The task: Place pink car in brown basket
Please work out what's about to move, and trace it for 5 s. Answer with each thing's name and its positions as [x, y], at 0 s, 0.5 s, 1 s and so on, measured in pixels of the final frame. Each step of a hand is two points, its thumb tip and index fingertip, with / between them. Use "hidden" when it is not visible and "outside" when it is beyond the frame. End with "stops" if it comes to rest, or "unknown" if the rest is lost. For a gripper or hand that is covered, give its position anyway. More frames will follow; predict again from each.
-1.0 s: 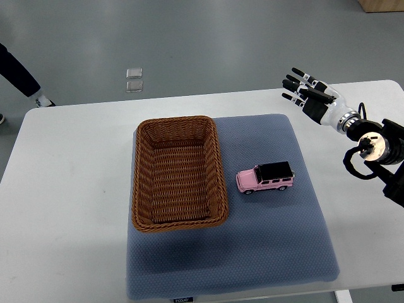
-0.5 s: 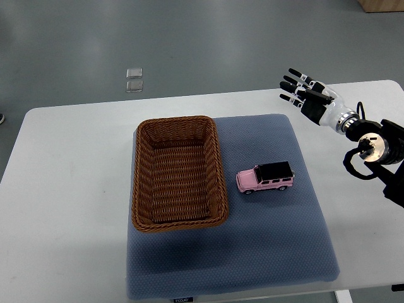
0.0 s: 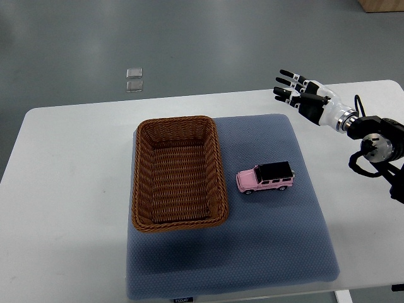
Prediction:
pink toy car with black roof: [265, 177] [265, 177] [265, 177] [265, 177] [265, 177] [265, 177] [267, 169] [269, 156] [272, 143] [237, 113] [184, 121]
white and black robot hand: [274, 91]/[280, 71] [272, 109]/[273, 79] [274, 137]/[262, 103] [278, 165]/[251, 132] [277, 176]/[252, 143] [277, 187]/[252, 154] [278, 183]/[255, 152] [280, 168]/[261, 141] [282, 153]/[266, 129] [248, 124]/[231, 97] [195, 132]/[179, 104]

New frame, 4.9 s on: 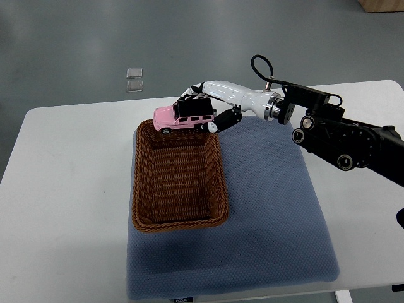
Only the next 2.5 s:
pink toy car with black roof: [184, 116] [181, 141] [180, 150] [179, 156] stops
white and black robot hand: [196, 128]/[179, 100] [192, 151]/[177, 124] [197, 150]/[176, 114] [203, 121]/[193, 76] [240, 96]/[251, 74] [256, 85]/[265, 75]

